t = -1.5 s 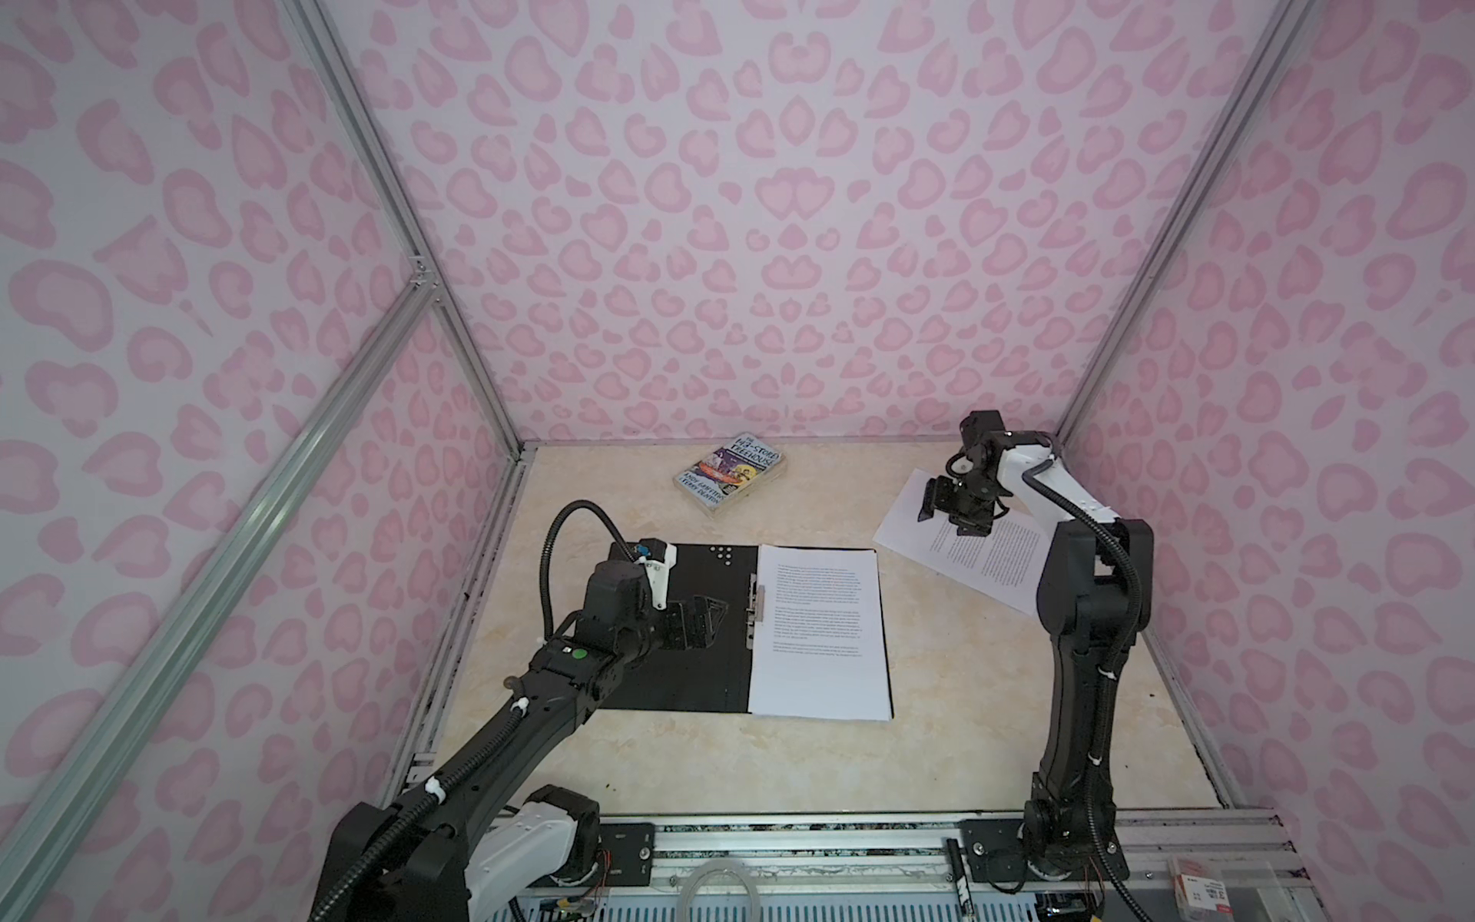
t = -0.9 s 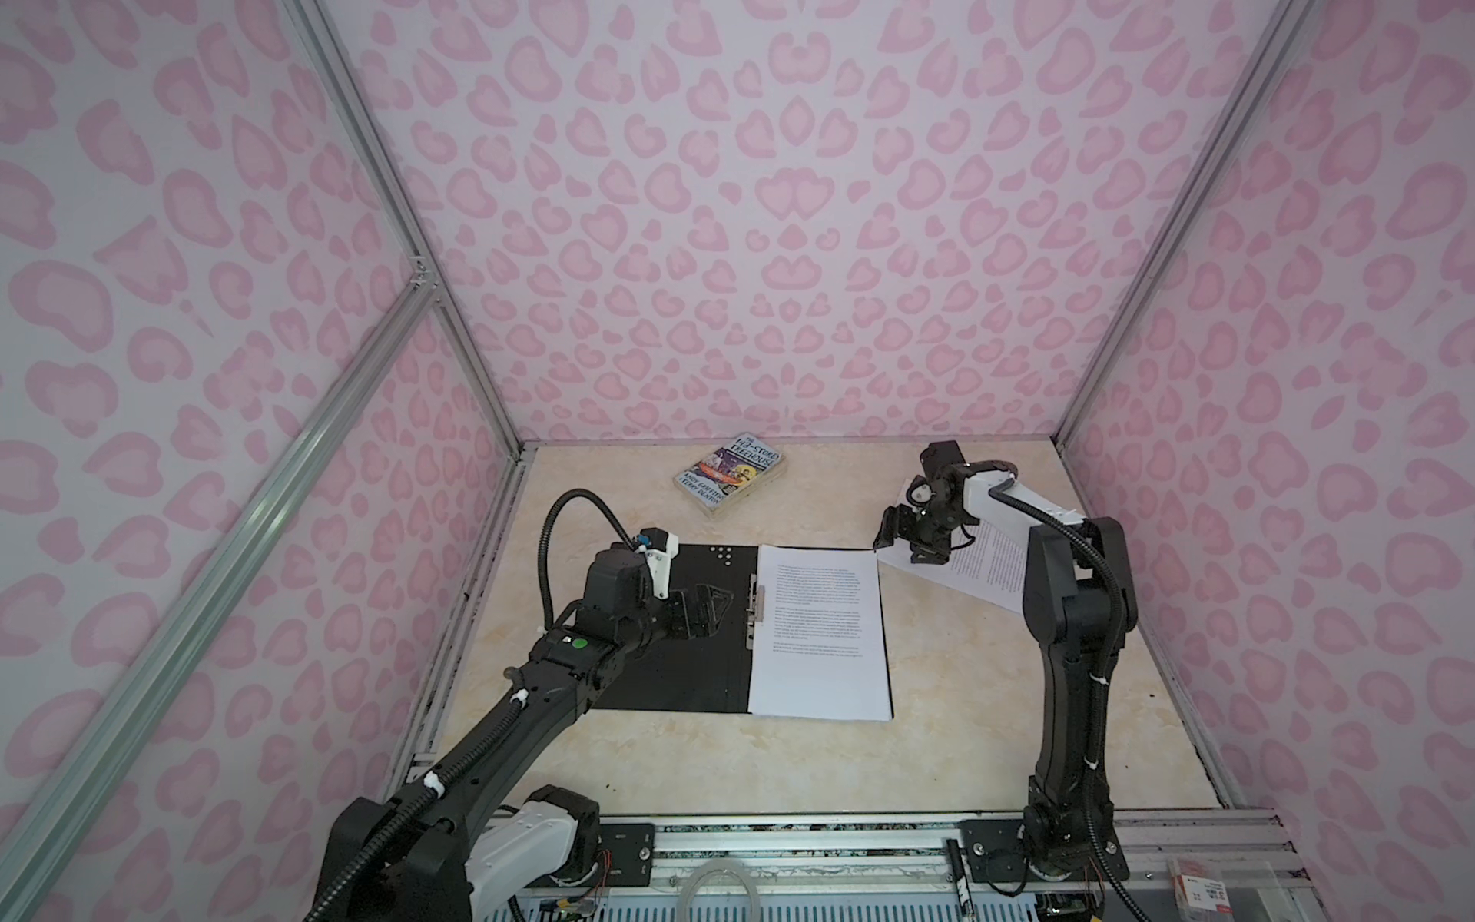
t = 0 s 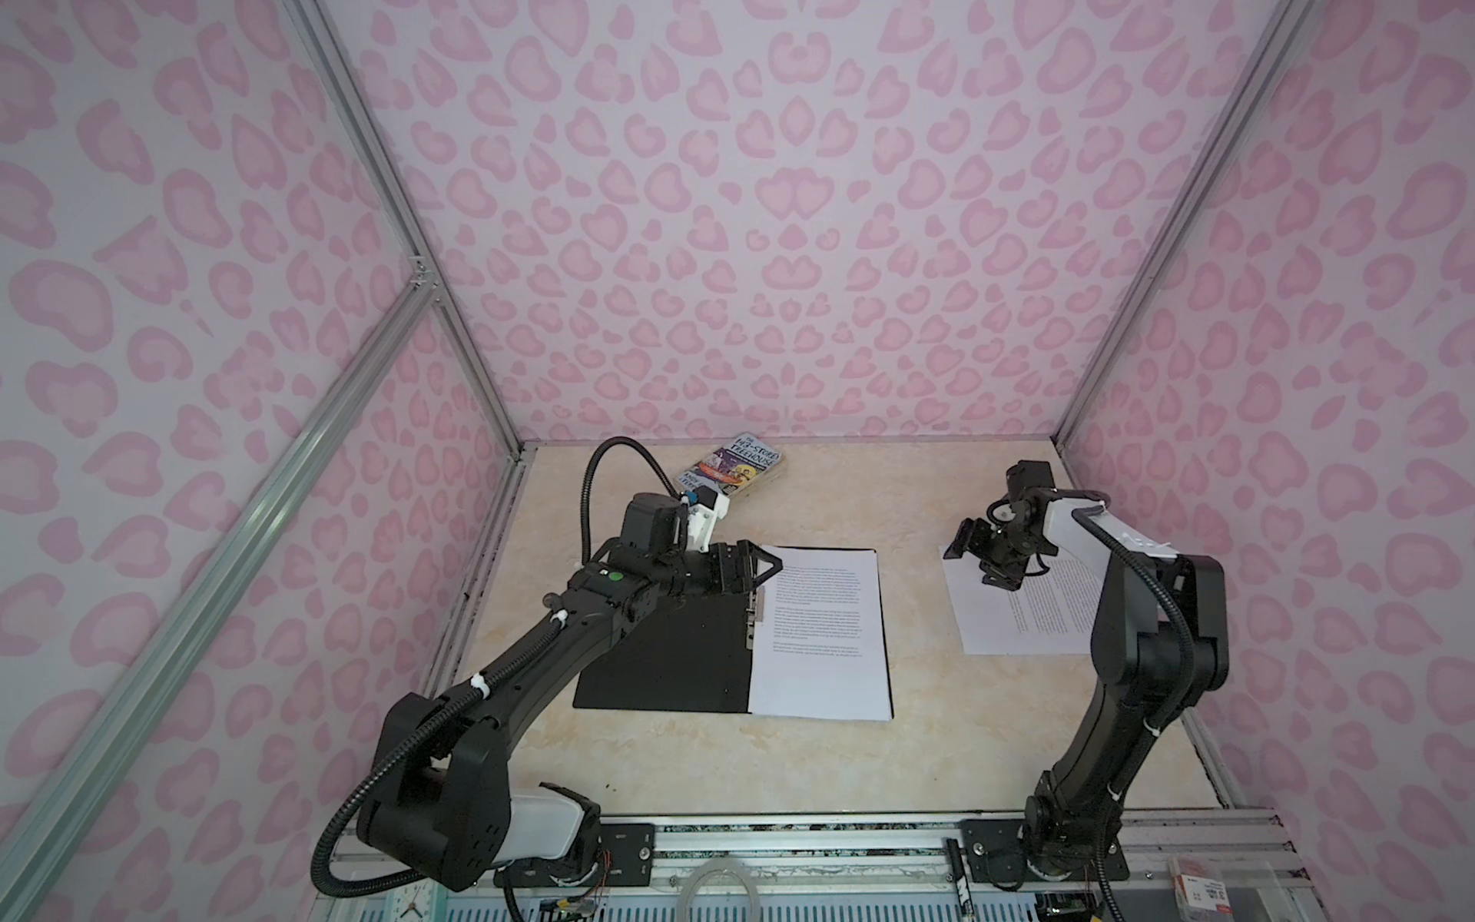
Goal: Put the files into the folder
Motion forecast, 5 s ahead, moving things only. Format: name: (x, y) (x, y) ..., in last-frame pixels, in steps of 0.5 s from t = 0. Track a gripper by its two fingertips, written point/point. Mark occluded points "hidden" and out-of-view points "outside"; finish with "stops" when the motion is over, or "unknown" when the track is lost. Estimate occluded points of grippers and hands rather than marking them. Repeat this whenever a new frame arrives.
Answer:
printed paper sheet: (1042, 599) (1022, 610) (1003, 622) (988, 623) (984, 622) (983, 620) (978, 612) (969, 598) stops
robot's left gripper: (743, 571)/(780, 565) (766, 570)/(804, 560) (810, 577)/(851, 574) (852, 599)/(897, 603) (906, 621)/(951, 631) (919, 634)/(964, 643) stops
robot's right gripper: (947, 556)/(983, 579) (911, 580)/(948, 596) (961, 586)/(995, 612) (941, 593)/(976, 615) (1020, 558)/(1053, 592) (1050, 576)/(1075, 614) (1036, 568)/(1052, 605) (1009, 591)/(1022, 633) (1027, 564)/(1048, 608) (1029, 534)/(1061, 568) (1000, 523)/(1030, 551)

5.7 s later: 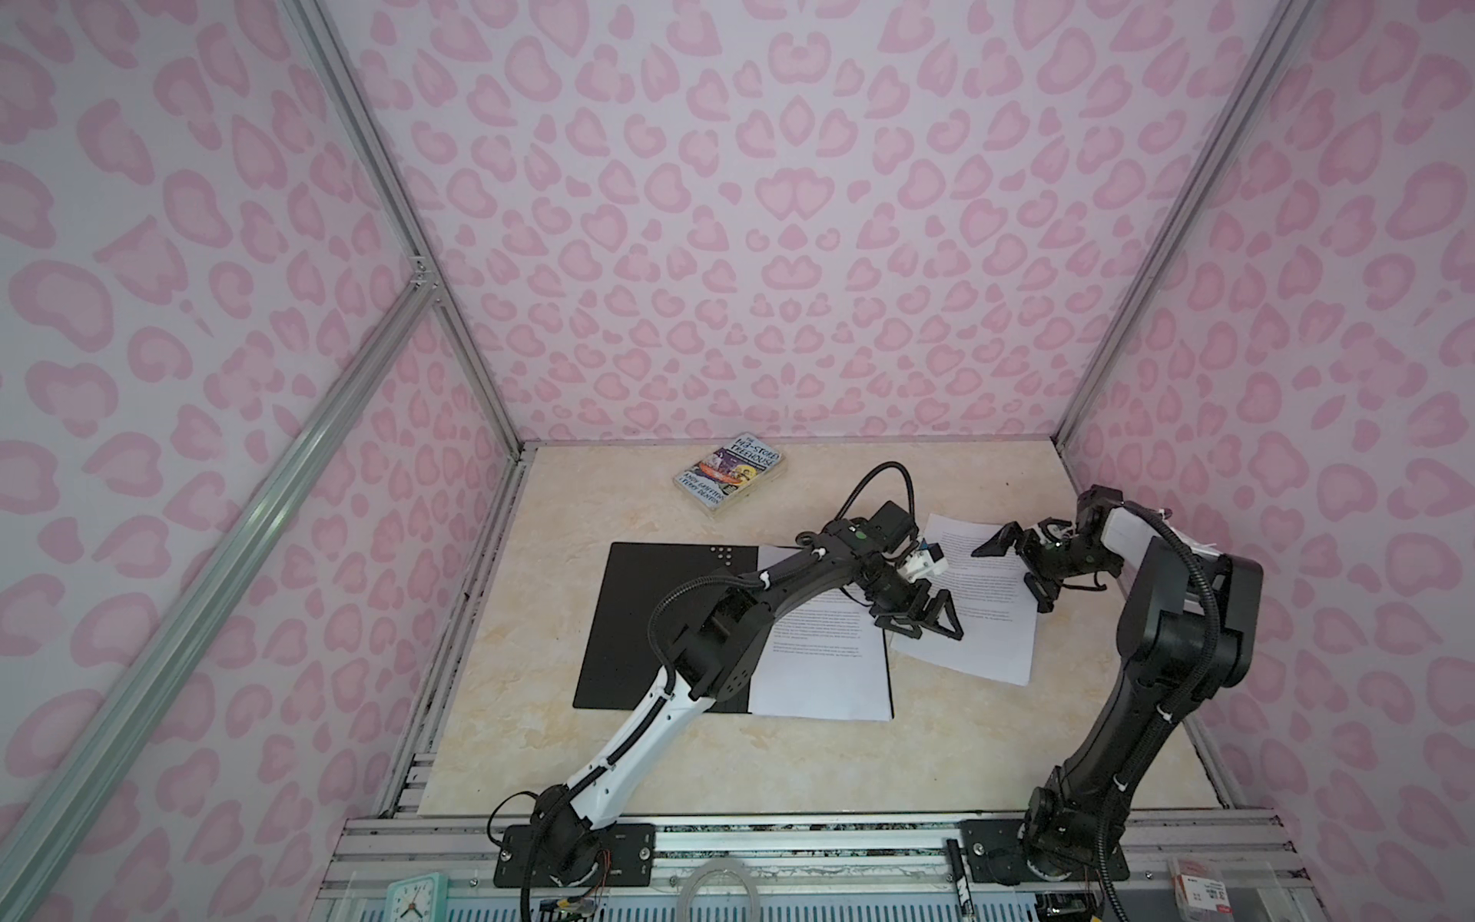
printed paper sheet: (966, 597) (964, 593) (966, 592) (962, 580) (990, 560) (889, 524) (831, 583) (824, 613) (822, 624) stops
robot's left gripper: (916, 642)/(955, 643) (916, 643)/(955, 643) (915, 642)/(955, 642) (902, 586)/(944, 589) (906, 537)/(941, 558) (733, 472)/(789, 487) (689, 565)/(744, 555) (699, 587)/(753, 577) (711, 601)/(763, 592) stops
robot's right gripper: (974, 555)/(1003, 596) (974, 556)/(993, 594) (996, 575)/(1001, 584) (1003, 590)/(1004, 592) (1015, 563)/(1017, 565) (876, 513)/(878, 514) (858, 573)/(860, 574) (858, 603)/(859, 603) (851, 608)/(853, 608) (845, 610)/(847, 611) (839, 614)/(847, 617)

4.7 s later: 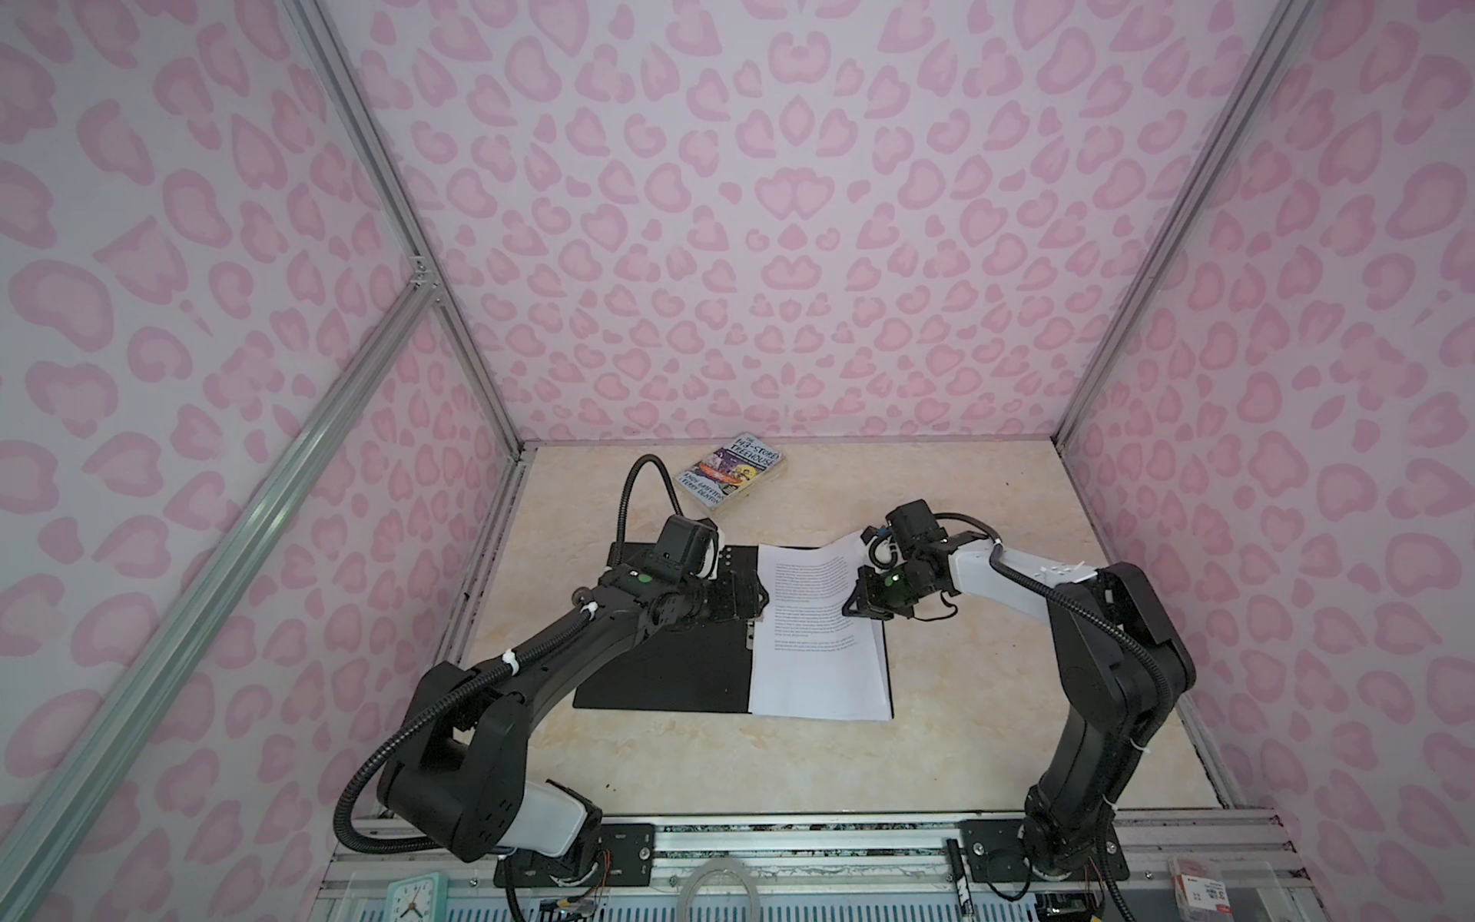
printed paper sheet: (818, 627) (818, 629) (818, 629) (831, 627) (867, 620) (880, 618) stops
grey folder with black interior: (735, 629) (735, 629) (735, 629) (748, 629) (783, 627) (797, 629) stops
robot's left gripper: (715, 606)/(767, 597) (722, 611)/(772, 603) (738, 622)/(785, 616) (755, 632)/(801, 628) (799, 628)/(845, 626) (780, 594)/(823, 581) (797, 574)/(833, 558) (803, 577)/(837, 558) (806, 580)/(837, 557) stops
robot's right gripper: (843, 611)/(844, 612) (837, 612)/(850, 616) (863, 605)/(904, 613) (869, 608)/(908, 620) (913, 584)/(949, 605) (916, 570)/(958, 596) (899, 577)/(941, 599) stops

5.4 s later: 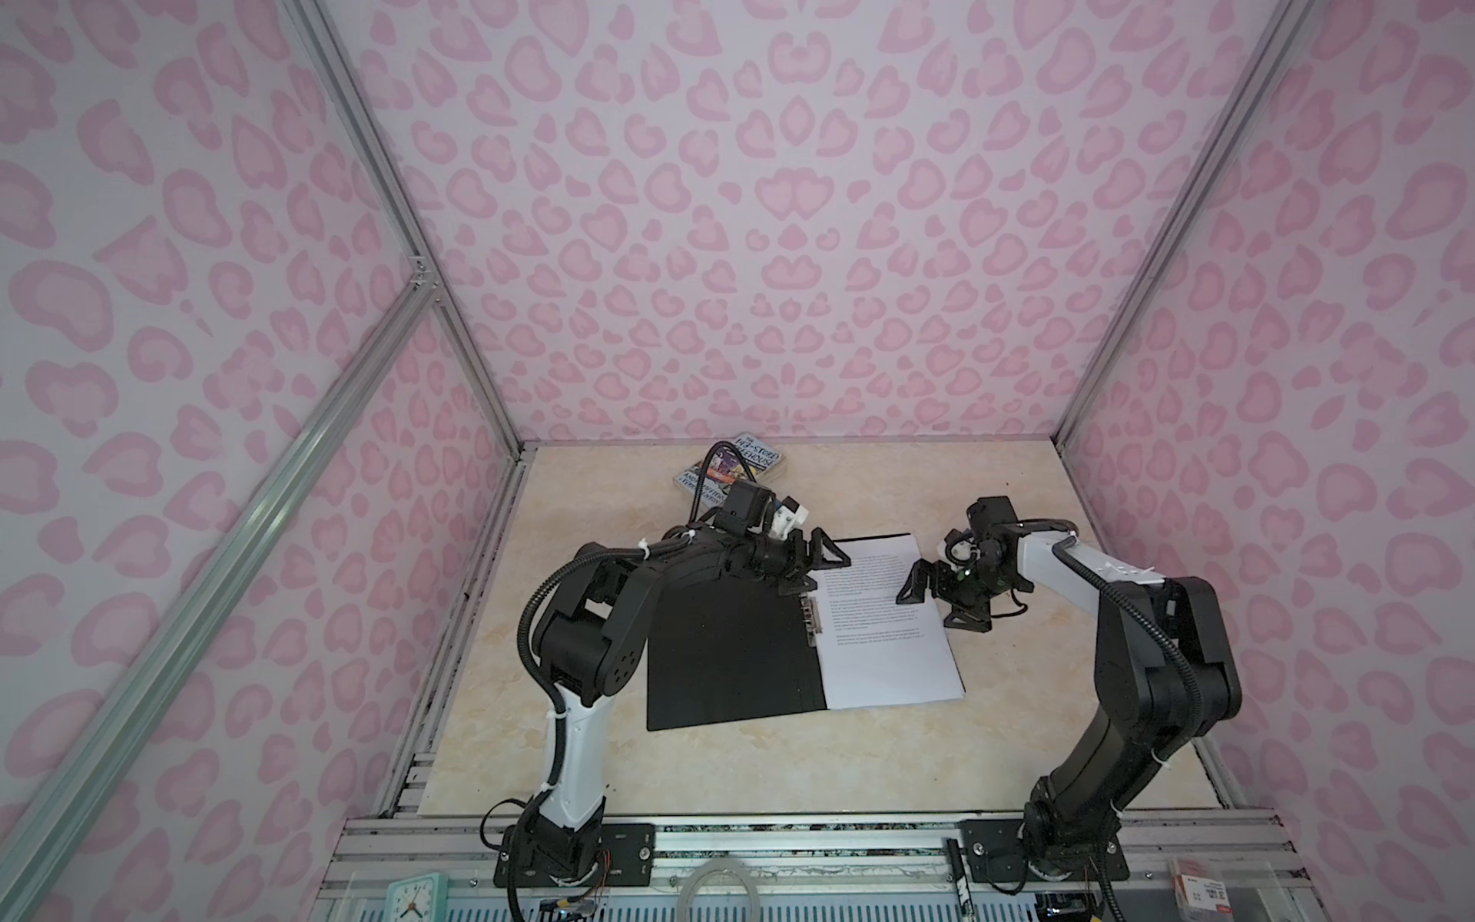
robot's left gripper: (819, 585)/(850, 563) (821, 580)/(852, 557) (819, 583)/(850, 560) (746, 571)/(789, 559) (697, 656)/(742, 635) stops
robot's right gripper: (899, 600)/(944, 622) (889, 604)/(934, 624) (910, 573)/(964, 584) (892, 557)/(938, 580) (807, 581)/(826, 598) (802, 596)/(811, 606) (806, 589)/(813, 597) (808, 591)/(813, 598) (806, 594)/(811, 600) (808, 601)/(811, 604) (818, 617)/(818, 618)

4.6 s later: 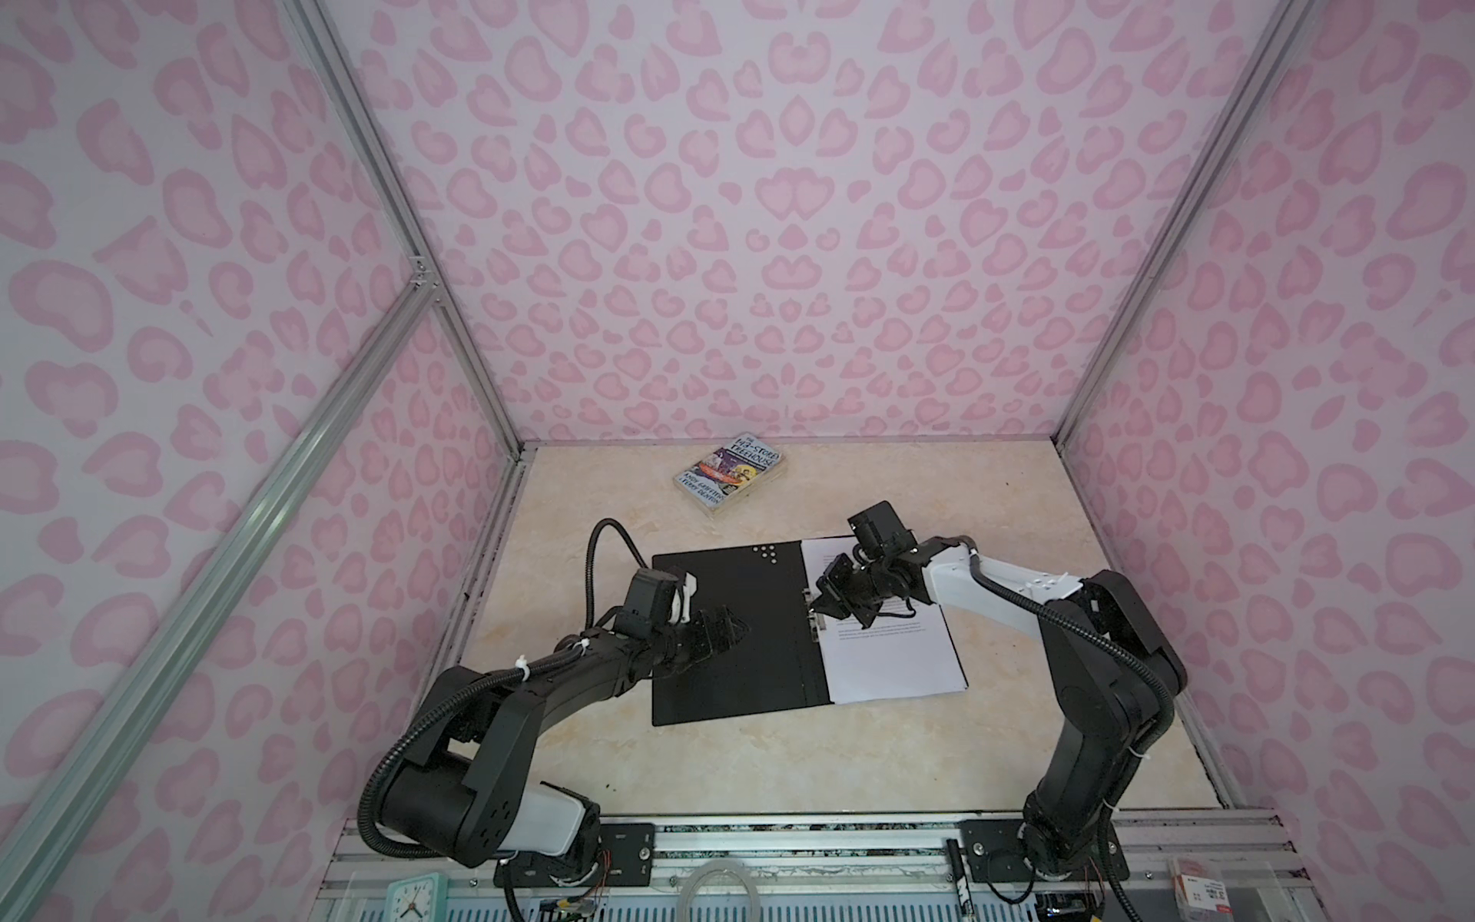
grey folder with black interior: (800, 625) (805, 626) (810, 627) (815, 627) (818, 627) (818, 627) (819, 627) (819, 624) (809, 609) (800, 595) (800, 595)
robot's left gripper: (705, 656)/(746, 636) (707, 654)/(747, 634) (710, 649)/(750, 627) (714, 644)/(752, 622) (716, 644)/(754, 622) (714, 645)/(757, 624) (666, 634)/(715, 612) (673, 635)/(718, 615) (679, 613)/(721, 588) (745, 582)/(777, 560) (640, 593)/(680, 560)
robot's right gripper: (810, 605)/(811, 606) (822, 625)/(823, 626) (827, 647)/(828, 648) (837, 641)/(838, 642) (851, 646)/(852, 646) (843, 590)/(868, 600) (934, 612)/(975, 637) (931, 630)/(968, 658) (930, 617)/(967, 641) (916, 614)/(949, 637) (915, 615)/(949, 638)

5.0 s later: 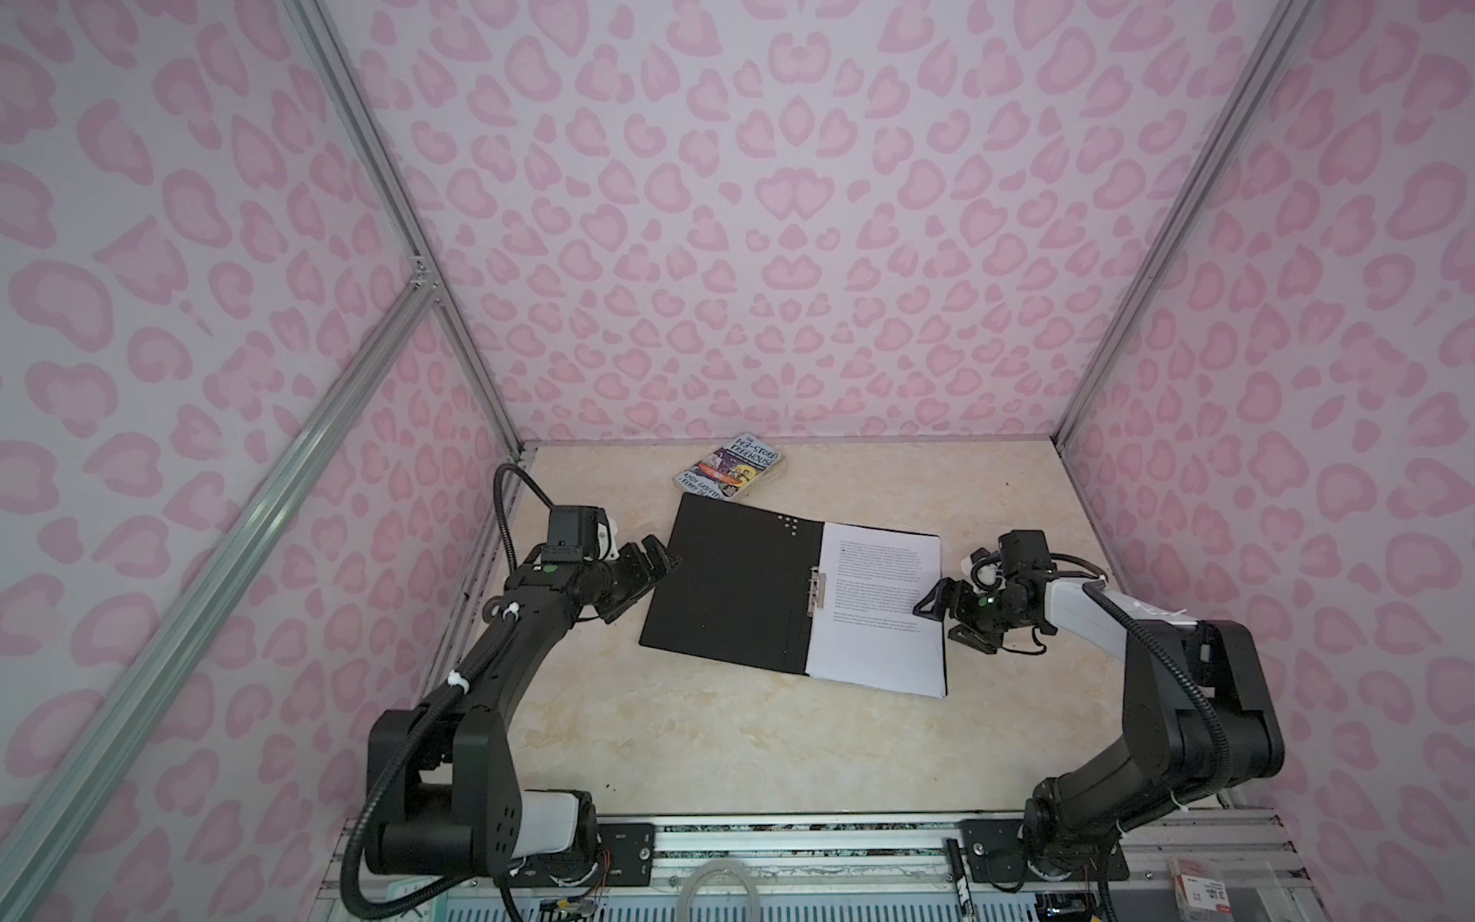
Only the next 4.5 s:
grey folder with black interior: (800, 595) (805, 594) (832, 588) (855, 596) (878, 604) stops
robot's left gripper: (640, 593)/(680, 560) (664, 587)/(697, 559) (738, 557)/(767, 540) (903, 579)/(946, 584) (844, 541)/(891, 550) (560, 569)/(613, 541) (548, 579)/(603, 563) stops
robot's right gripper: (915, 615)/(949, 638) (912, 616)/(944, 640) (911, 611)/(948, 638) (978, 552)/(1016, 591) (1018, 527)/(1058, 571) (1016, 529)/(1072, 557) (1014, 570)/(1071, 593) (959, 578)/(1015, 580) (965, 558)/(1023, 561) unknown

